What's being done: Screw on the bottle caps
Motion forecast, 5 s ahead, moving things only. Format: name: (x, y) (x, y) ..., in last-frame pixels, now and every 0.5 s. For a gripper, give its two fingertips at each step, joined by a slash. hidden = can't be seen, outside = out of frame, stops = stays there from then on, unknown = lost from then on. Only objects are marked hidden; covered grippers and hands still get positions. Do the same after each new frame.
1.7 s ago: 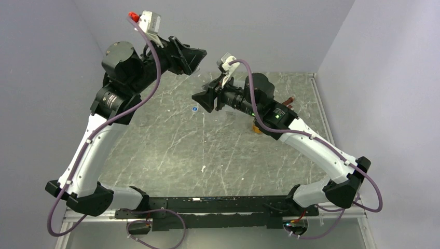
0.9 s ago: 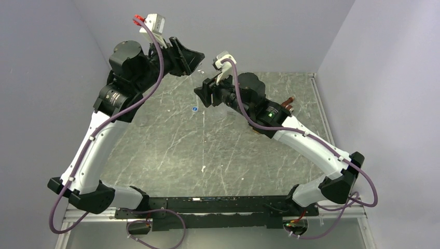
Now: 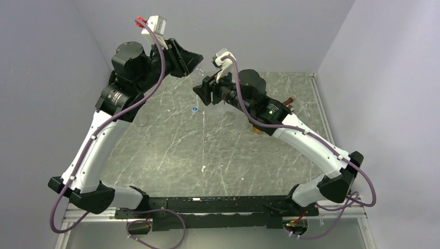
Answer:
clear plastic bottle: (204, 85) (208, 90) (207, 89) (205, 87) (205, 86) (204, 86) (204, 86) (209, 89) (211, 96) (209, 91) (205, 87)
blue and white bottle cap: hidden (199, 71) (196, 67) hidden hidden hidden hidden hidden (196, 84) (197, 71) hidden
robot's left gripper: (196, 56)/(202, 57) (206, 63)/(208, 69) (191, 53)/(203, 66) (188, 49)/(201, 52) (192, 54)/(200, 56) (192, 55)/(201, 56) (195, 56)/(201, 56) (203, 62)/(206, 66) (209, 77)/(209, 85) (195, 58)/(204, 77) (190, 52)/(201, 55)
robot's right gripper: (194, 88)/(204, 80) (198, 103)/(196, 92) (195, 98)/(198, 88) (195, 92)/(204, 84) (193, 91)/(204, 83) (193, 91)/(203, 83) (193, 91)/(203, 82) (197, 103)/(198, 92) (202, 118)/(196, 107) (196, 104)/(198, 93) (192, 96)/(201, 87)

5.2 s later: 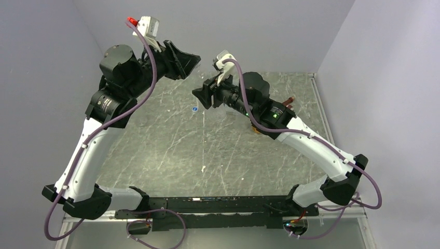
clear plastic bottle: (204, 87) (204, 86) (207, 86) (208, 88) (206, 88) (209, 93) (216, 103) (223, 112) (225, 115) stops
robot's left gripper: (188, 54)/(199, 57) (190, 55)/(196, 56) (198, 60)/(202, 63) (199, 61)/(207, 71) (203, 64)/(207, 68) (196, 72)/(202, 74) (217, 91)/(223, 93) (221, 94)/(225, 96) (222, 94)/(227, 96) (222, 96)/(228, 99) (220, 96)/(231, 102)
robot's right gripper: (193, 91)/(203, 83) (191, 90)/(201, 82) (197, 98)/(200, 88) (198, 102)/(198, 92) (198, 100)/(200, 89) (216, 98)/(233, 89) (241, 90)/(262, 85) (241, 91)/(262, 87) stops

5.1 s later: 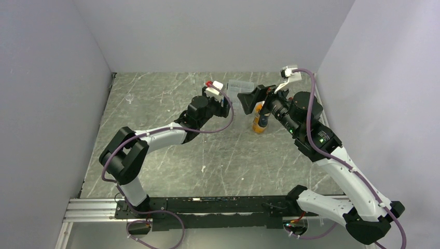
clear plastic bottle: (137, 113) (137, 113) (137, 113) (137, 113) (137, 113) (137, 113) (137, 113) (142, 110) (167, 108) (205, 116) (210, 114)
robot's left gripper: (219, 96)/(232, 103) (218, 97)/(234, 106) (218, 90)/(235, 99) (180, 66)/(201, 67) (116, 95)/(132, 89) (122, 101)/(134, 97) (125, 100)/(136, 96) (129, 98)/(135, 96) (163, 93)/(169, 92) (194, 98)/(197, 99) (198, 93)/(202, 95)
robot's right gripper: (239, 93)/(260, 89) (239, 94)/(259, 89) (238, 94)/(259, 89) (235, 96)/(255, 90) (225, 103)/(244, 97) (225, 104)/(244, 97) (225, 104)/(244, 97) (224, 105)/(243, 97) (211, 118)/(226, 105) (198, 127)/(211, 111) (201, 123)/(215, 109)

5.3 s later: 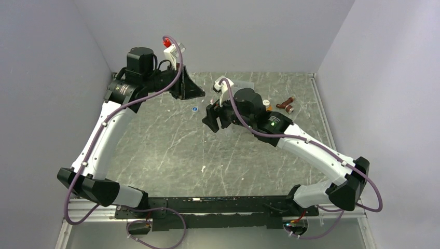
clear plastic bottle: (212, 113) (219, 108) (235, 96) (238, 97) (239, 98) (240, 98) (237, 101) (230, 112) (223, 122) (218, 127) (217, 128)
blue and white bottle cap: (195, 109) (195, 109) (195, 109) (195, 109) hidden hidden hidden hidden (197, 92) (197, 100) (199, 107)
robot's left gripper: (201, 92)/(205, 93) (190, 81)/(205, 85) (165, 75)/(181, 72) (187, 104)/(199, 104) (190, 109)/(198, 109) (191, 109)/(198, 110) (192, 110)/(196, 110) (188, 81)/(191, 82) (196, 90)/(197, 92) (197, 99)/(197, 102) (199, 108)/(199, 111)
robot's right gripper: (203, 120)/(215, 110) (210, 114)/(220, 107) (226, 105)/(237, 100) (229, 107)/(241, 102) (231, 107)/(242, 102) (231, 107)/(242, 102) (231, 107)/(243, 102) (223, 119)/(231, 111) (217, 136)/(221, 126) (211, 140)/(215, 129) (211, 141)/(215, 131)

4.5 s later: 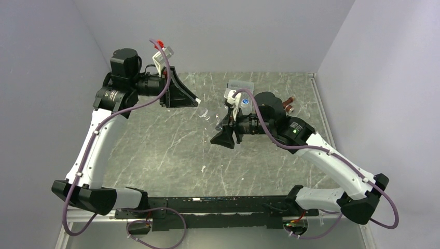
clear plastic bottle: (217, 127) (217, 128) (217, 130) (215, 135) (212, 136) (211, 126) (212, 115) (213, 103) (213, 95) stops
blue and white bottle cap: (197, 100) (199, 108) (202, 113) (199, 116) (195, 116) (194, 107) (199, 93) (204, 79) (206, 69) (205, 66) hidden
robot's left gripper: (198, 101)/(198, 103) (199, 108)/(199, 111) (202, 111)/(202, 115) (200, 116)/(199, 121) (200, 117)/(199, 123) (202, 106)/(203, 128) (192, 93)/(201, 114) (181, 67)/(198, 82) (186, 61)/(203, 71) (190, 58)/(204, 66) (195, 59)/(207, 66)
robot's right gripper: (211, 140)/(215, 129) (211, 142)/(215, 131) (212, 143)/(217, 132) (209, 152)/(210, 140) (207, 155)/(207, 144) (202, 145)/(202, 132) (204, 123)/(210, 111) (206, 106)/(216, 98) (202, 102)/(213, 94) (199, 101)/(210, 94) (197, 101)/(209, 94)

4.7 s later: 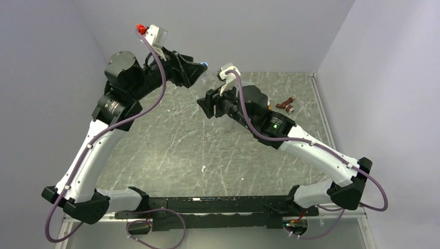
clear plastic bottle: (210, 92) (211, 94) (213, 95) (215, 101) (216, 114) (219, 114) (219, 102) (214, 91) (213, 90) stops
blue and white bottle cap: (204, 65) hidden hidden (208, 77) (206, 89) (209, 89) (212, 77) (209, 64) (208, 62) hidden hidden
robot's left gripper: (193, 58)/(206, 65) (198, 61)/(207, 66) (203, 63)/(208, 67) (211, 70)/(214, 75) (211, 86)/(210, 94) (210, 84)/(209, 99) (188, 56)/(202, 75) (193, 48)/(210, 58) (191, 51)/(208, 58) (196, 54)/(209, 59) (201, 58)/(211, 61)
robot's right gripper: (198, 100)/(209, 93) (198, 102)/(209, 94) (198, 102)/(209, 95) (204, 112)/(208, 102) (208, 132)/(205, 120) (210, 133)/(206, 121) (209, 114)/(213, 102) (203, 100)/(213, 93) (202, 98)/(214, 91) stops

